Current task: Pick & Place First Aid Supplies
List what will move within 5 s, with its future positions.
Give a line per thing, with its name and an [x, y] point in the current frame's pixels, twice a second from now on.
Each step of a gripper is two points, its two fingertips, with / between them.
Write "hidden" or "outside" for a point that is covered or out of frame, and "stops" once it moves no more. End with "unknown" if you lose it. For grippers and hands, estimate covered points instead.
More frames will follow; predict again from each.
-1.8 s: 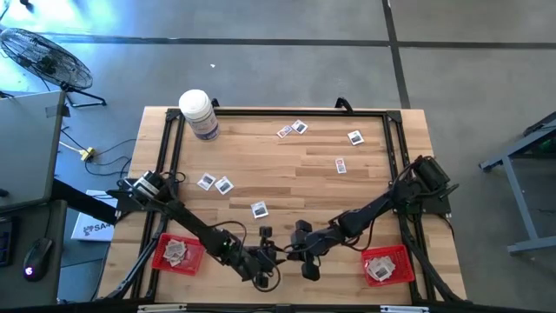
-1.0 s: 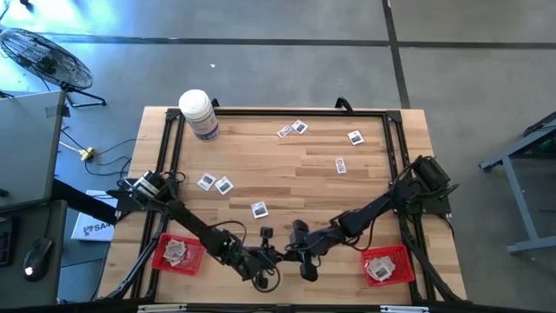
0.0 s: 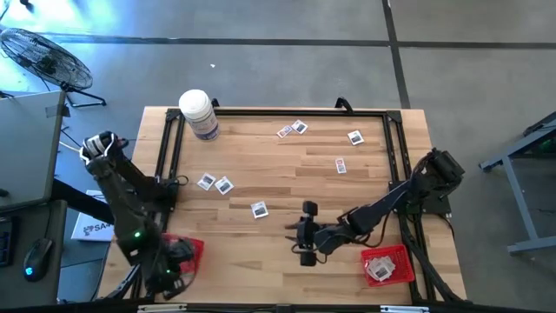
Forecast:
robot's left gripper: [180, 278]/[180, 278] [178, 251]/[178, 252] [178, 247]/[181, 253] [188, 240]/[192, 249] [221, 218]/[225, 227] [229, 210]/[234, 217] [231, 207]/[237, 214] stops
robot's right gripper: [285, 237]/[286, 230] [277, 242]/[277, 235] [258, 223]/[257, 215] [258, 217]/[258, 210] [259, 209]/[260, 208] [268, 221]/[268, 221] [260, 219]/[260, 214] [261, 218]/[261, 214] [262, 216]/[262, 216] [279, 245]/[279, 245] [351, 262]/[351, 262]

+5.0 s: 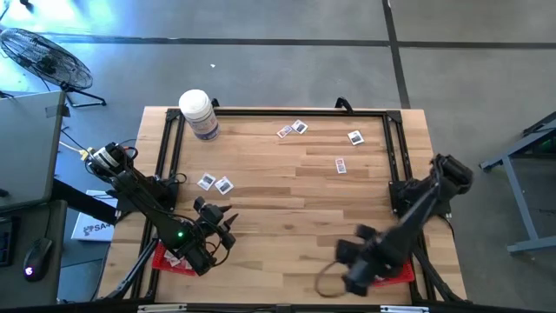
robot's right gripper: [351, 262]/[351, 262] [375, 260]/[375, 260] [378, 268]/[380, 263] [343, 234]/[345, 229] [333, 180]/[337, 177] [334, 175]/[337, 173] [334, 171]/[338, 169] [335, 173]/[338, 172] [323, 207]/[326, 205] [317, 231]/[319, 227] [320, 213]/[321, 208]

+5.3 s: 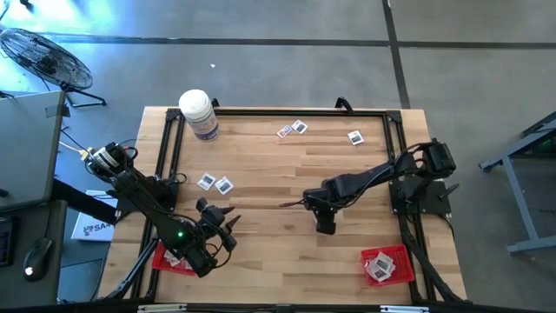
robot's left gripper: [235, 208]/[241, 216] [235, 208]/[241, 215] [235, 208]/[241, 215] [235, 208]/[241, 215] [235, 208]/[241, 215] [239, 207]/[245, 214] [271, 219]/[275, 226] [285, 216]/[289, 222] [289, 215]/[293, 221] [291, 217]/[292, 219] [283, 220]/[283, 220]
robot's right gripper: [320, 217]/[321, 213] [318, 216]/[318, 212] [318, 217]/[319, 213] [320, 215]/[320, 215] [317, 210]/[317, 210] [314, 210]/[314, 210] [295, 212]/[295, 212] [293, 209]/[293, 209] [290, 210]/[290, 210] [287, 210]/[287, 210] [289, 218]/[290, 212]

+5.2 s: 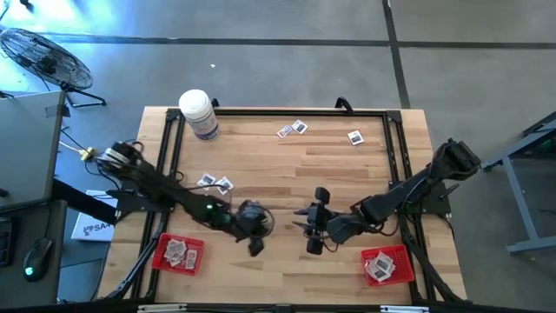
square wipe packet: [206, 182] [206, 182] [206, 182] [206, 182] [206, 182] hidden hidden hidden hidden hidden [242, 202]
robot's left gripper: [272, 230]/[272, 230] [197, 275]/[197, 275] [185, 256]/[185, 256] [179, 252]/[181, 257] [191, 245]/[194, 250] [212, 193]/[217, 197] [197, 182]/[202, 183] [197, 182]/[203, 181] [201, 180]/[205, 179] [206, 178]/[206, 178] [226, 186]/[226, 186]
robot's right gripper: [293, 222]/[294, 215] [295, 230]/[296, 223] [290, 236]/[291, 228] stops

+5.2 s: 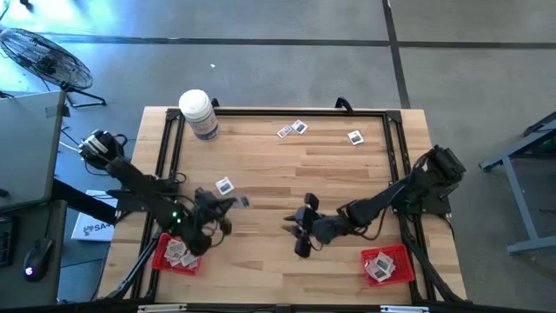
square wipe packet: [242, 202] [246, 205] [250, 209] [253, 212] [253, 215] [275, 233] hidden hidden hidden hidden hidden
robot's left gripper: [235, 198]/[235, 198] [243, 213]/[243, 213] [247, 209]/[247, 209] [249, 211]/[249, 211] [248, 212]/[250, 217] stops
robot's right gripper: [282, 227]/[284, 220] [261, 224]/[264, 215] [253, 219]/[256, 211] [254, 214]/[255, 213] [256, 216]/[256, 215] [296, 248]/[296, 247] [383, 257]/[383, 257] [387, 265]/[387, 265] [381, 267]/[381, 266] [375, 268]/[376, 266] [377, 272]/[377, 271]

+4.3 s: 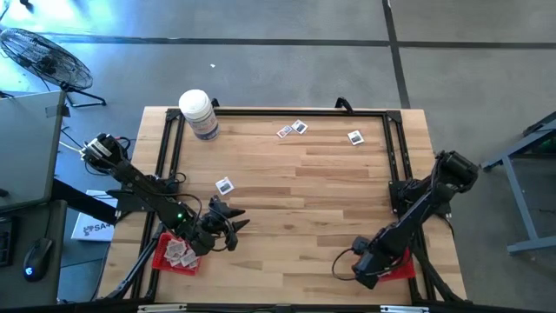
robot's right gripper: [375, 267]/[375, 266] [377, 270]/[378, 269] [377, 278]/[377, 277] [377, 274]/[377, 274] [380, 270]/[383, 267] [386, 261]/[390, 256] [389, 262]/[392, 259] [391, 263]/[394, 259] [387, 269]/[387, 269] [381, 265]/[381, 265] [388, 263]/[392, 259]

